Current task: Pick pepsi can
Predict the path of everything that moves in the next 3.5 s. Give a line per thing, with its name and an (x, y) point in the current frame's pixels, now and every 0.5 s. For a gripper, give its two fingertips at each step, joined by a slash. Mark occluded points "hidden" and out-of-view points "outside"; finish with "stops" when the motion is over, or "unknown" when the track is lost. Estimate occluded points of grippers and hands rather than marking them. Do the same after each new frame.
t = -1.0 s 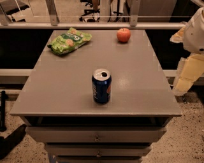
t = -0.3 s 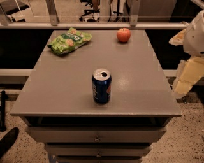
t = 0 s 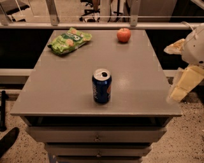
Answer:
blue Pepsi can: (102, 86) (102, 86) (102, 86) (102, 86) (102, 86) (101, 86) (104, 83) (106, 81)
robot gripper: (164, 50)/(169, 102) (145, 58)/(149, 109) (125, 65)/(127, 115) (112, 67)/(111, 115) (98, 70)/(98, 116) (94, 74)/(91, 112) (96, 76)/(91, 100) (98, 75)/(92, 91)

